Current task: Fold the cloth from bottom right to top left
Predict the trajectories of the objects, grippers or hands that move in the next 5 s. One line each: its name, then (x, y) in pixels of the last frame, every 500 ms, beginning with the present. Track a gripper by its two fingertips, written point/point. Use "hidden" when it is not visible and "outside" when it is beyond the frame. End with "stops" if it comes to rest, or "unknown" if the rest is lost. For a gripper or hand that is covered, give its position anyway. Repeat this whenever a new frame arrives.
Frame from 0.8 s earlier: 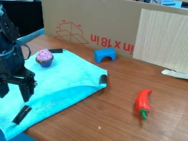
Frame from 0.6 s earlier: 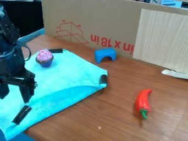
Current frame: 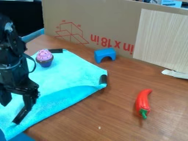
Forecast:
turquoise cloth: (42, 86) (42, 86) (42, 86) (42, 86) (41, 86) (41, 86) (42, 85) (45, 81) (46, 78) (47, 76) (46, 72)
black robot gripper: (5, 106)/(29, 111) (5, 110)/(28, 115) (3, 111)/(27, 116) (3, 112)/(24, 117) (8, 114)/(19, 117) (12, 112)/(16, 114) (16, 100)/(20, 102) (26, 82)/(30, 84) (34, 68)/(38, 70) (37, 57)/(41, 59) (35, 49)/(40, 50)

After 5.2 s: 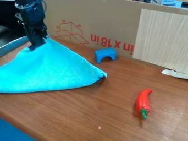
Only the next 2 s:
turquoise cloth: (46, 70) (44, 66) (42, 62) (47, 66) (48, 67)
black robot gripper: (35, 45)/(39, 47) (35, 40)/(39, 41) (35, 35)/(40, 36) (32, 32)/(41, 35) (31, 34)/(43, 41)

